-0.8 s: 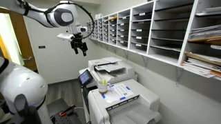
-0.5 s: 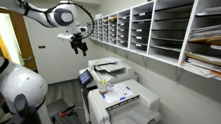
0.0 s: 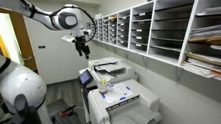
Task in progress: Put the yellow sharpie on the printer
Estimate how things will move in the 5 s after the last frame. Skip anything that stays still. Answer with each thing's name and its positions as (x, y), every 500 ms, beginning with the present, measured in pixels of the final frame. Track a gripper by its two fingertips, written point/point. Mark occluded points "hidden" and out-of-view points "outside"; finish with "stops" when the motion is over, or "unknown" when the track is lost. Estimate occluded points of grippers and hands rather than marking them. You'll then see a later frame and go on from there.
gripper: (88, 58)/(82, 56) (99, 68)/(91, 66) (102, 76)/(94, 74) (103, 76)/(94, 74) (103, 78)/(95, 76) (103, 80)/(97, 78) (104, 83)/(98, 81) (103, 84)/(98, 82) (104, 83)/(98, 81) stops

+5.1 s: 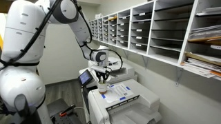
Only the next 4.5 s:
yellow sharpie: (103, 86) (103, 86) (103, 85) (103, 84) (104, 79) (106, 78) (108, 86) (106, 94) (109, 97) (108, 95)
gripper: (104, 83)/(100, 82) (104, 83)/(101, 82) (104, 84)/(102, 83) (104, 83)/(102, 82) (104, 77)/(102, 77) (107, 72)/(106, 72) (111, 85)/(110, 84) (108, 94)/(107, 93) (113, 94)/(110, 90) (118, 85)/(111, 81)

